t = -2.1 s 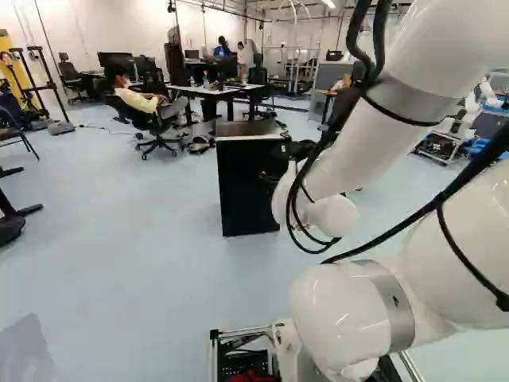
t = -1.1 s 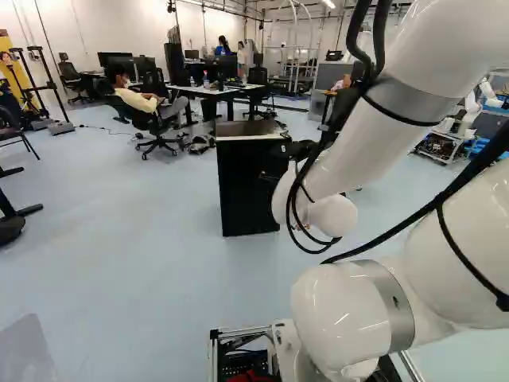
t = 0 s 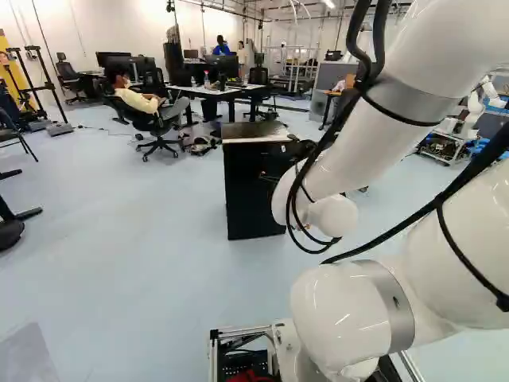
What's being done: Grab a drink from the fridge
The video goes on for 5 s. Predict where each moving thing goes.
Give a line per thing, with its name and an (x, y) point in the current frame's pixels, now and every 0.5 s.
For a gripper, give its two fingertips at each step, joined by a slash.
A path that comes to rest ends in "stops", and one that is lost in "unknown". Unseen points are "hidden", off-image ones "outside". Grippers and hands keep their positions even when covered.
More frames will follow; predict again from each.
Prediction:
black mini fridge door: (258, 191) (263, 195) (268, 197) (272, 199) (277, 202) (283, 204) (288, 206) (294, 208) (300, 208) (305, 209) (308, 209)

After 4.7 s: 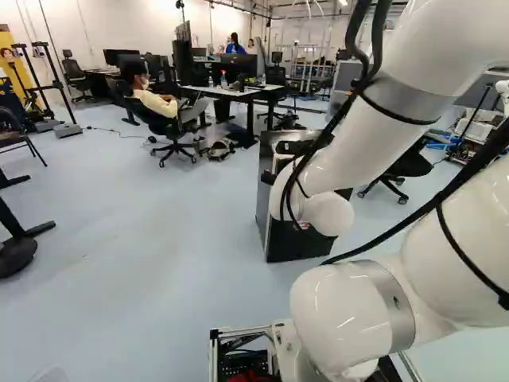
robot's right gripper: (268, 172)/(303, 174) (274, 168)/(309, 176) (277, 168)/(311, 179) (277, 168)/(309, 180) (275, 166)/(306, 178) (273, 165)/(304, 176) (266, 170)/(295, 179) (263, 174)/(290, 182) (262, 170)/(289, 179) (265, 168)/(292, 178) (271, 167)/(297, 177)

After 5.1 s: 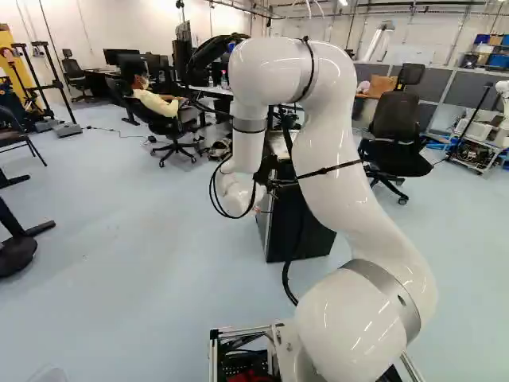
black mini fridge door: (308, 209) (308, 209) (308, 209) (308, 209) (308, 209) (309, 213) (310, 215) (312, 218) (314, 221) (317, 225) (320, 228)
robot's right gripper: (272, 166)/(298, 177) (273, 165)/(299, 177) (275, 163)/(300, 175) (276, 161)/(301, 174) (279, 162)/(303, 175) (281, 163)/(306, 177) (284, 167)/(309, 181) (288, 172)/(314, 186) (292, 177)/(320, 191) (297, 183)/(327, 196) (303, 188)/(335, 202)

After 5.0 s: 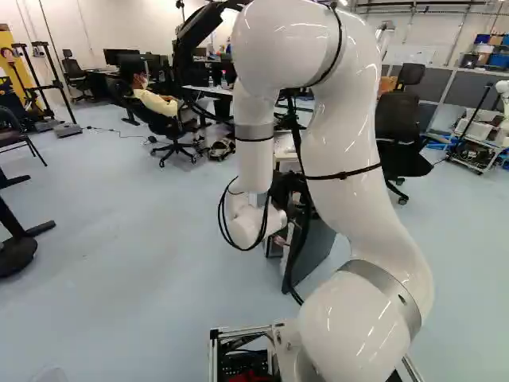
black mini fridge door: (320, 228) (325, 232) (331, 236) (337, 240) (344, 242) (352, 244) (360, 245) (368, 246) (375, 244) (380, 242) (385, 240)
robot's right gripper: (303, 188)/(335, 202) (312, 191)/(345, 206) (323, 193)/(356, 211) (334, 197)/(367, 216) (346, 201)/(379, 223) (359, 205)/(391, 230) (371, 205)/(400, 233) (380, 204)/(405, 233) (389, 203)/(410, 234) (397, 204)/(414, 235) (407, 203)/(420, 234)

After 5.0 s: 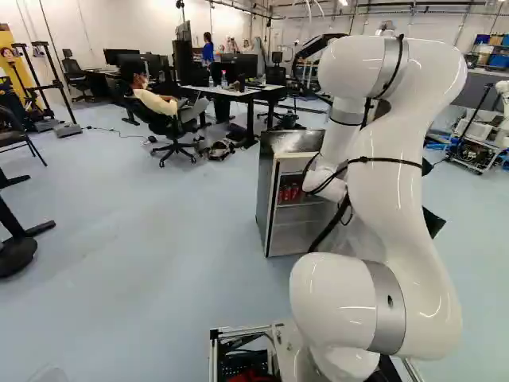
black mini fridge door: (385, 240) (388, 236) (390, 233) stops
robot's right gripper: (407, 203)/(420, 234) (416, 202)/(425, 234) (422, 204)/(427, 235) (428, 205)/(430, 235) (431, 207)/(433, 238) (420, 201)/(436, 232) (397, 192)/(424, 219) (373, 185)/(405, 207) (353, 177)/(386, 193) (334, 173)/(366, 184) (315, 177)/(345, 184)

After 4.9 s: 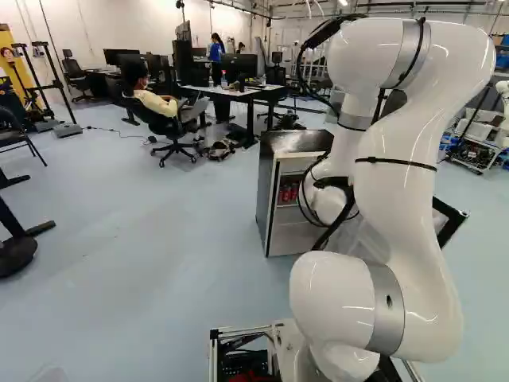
robot's right gripper: (318, 176)/(349, 184) (303, 184)/(332, 189) (303, 189)/(330, 194) (298, 193)/(325, 196) (295, 196)/(320, 198) (293, 197)/(317, 199) (292, 199)/(315, 200) (293, 197)/(316, 198) stops

